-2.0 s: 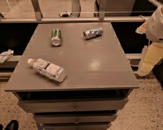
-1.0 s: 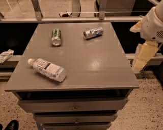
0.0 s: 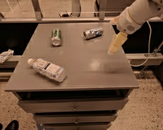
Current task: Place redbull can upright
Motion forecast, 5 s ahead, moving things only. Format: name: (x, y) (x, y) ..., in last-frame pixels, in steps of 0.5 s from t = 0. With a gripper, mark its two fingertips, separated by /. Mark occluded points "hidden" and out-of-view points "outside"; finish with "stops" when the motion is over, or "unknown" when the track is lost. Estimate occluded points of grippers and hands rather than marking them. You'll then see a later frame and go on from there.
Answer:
robot gripper with yellow fingers: (110, 53)/(110, 23) (104, 50)/(105, 21) (99, 47)/(100, 20) (93, 44)/(96, 18) (90, 42)/(93, 18) (88, 41)/(91, 19) (88, 42)/(89, 20) (88, 43)/(88, 22) (89, 44)/(88, 25) (88, 41)/(88, 25) (87, 39)/(87, 26)

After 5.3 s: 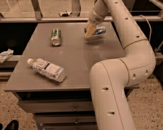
silver and blue Red Bull can: (95, 30) (93, 23) (91, 16) (90, 16) (96, 21) (94, 23) (94, 24) (96, 28) (97, 30) (97, 33) (97, 36)
robot gripper with yellow fingers: (87, 37)/(87, 27) (83, 27)/(84, 19) (80, 17)/(81, 11) (80, 13)/(82, 8) (87, 15)/(89, 10) (85, 16)/(89, 12) (87, 17)/(90, 13) (90, 20)/(93, 16) (92, 22)/(95, 18) (93, 24)/(96, 22) (93, 26)/(96, 24)

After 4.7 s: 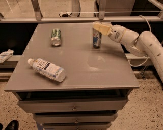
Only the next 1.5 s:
robot gripper with yellow fingers: (93, 25)/(96, 23) (93, 27)/(97, 24) (95, 28)/(98, 25) (96, 32)/(103, 27)

